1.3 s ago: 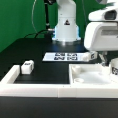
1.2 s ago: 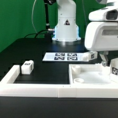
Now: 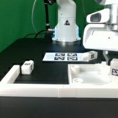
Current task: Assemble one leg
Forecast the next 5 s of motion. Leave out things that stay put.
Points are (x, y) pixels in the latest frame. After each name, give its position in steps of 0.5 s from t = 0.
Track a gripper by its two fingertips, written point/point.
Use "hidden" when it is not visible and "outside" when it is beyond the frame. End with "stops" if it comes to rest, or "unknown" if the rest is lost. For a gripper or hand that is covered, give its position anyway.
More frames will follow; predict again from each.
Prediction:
white square tabletop: (93, 76) (93, 75) (93, 75) (93, 75) (93, 75) (90, 76) (91, 76) (93, 76) stops
gripper: (112, 66)/outside (112, 66)/outside (105, 65)/outside (106, 66)/outside (108, 67)/outside (112, 66)/outside (111, 66)/outside (112, 65)/outside (108, 64)/outside (108, 65)/outside (110, 67)/outside

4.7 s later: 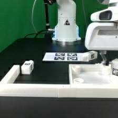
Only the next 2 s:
gripper: (108, 66)/outside (111, 67)/outside (112, 67)/outside (114, 66)/outside (113, 65)/outside

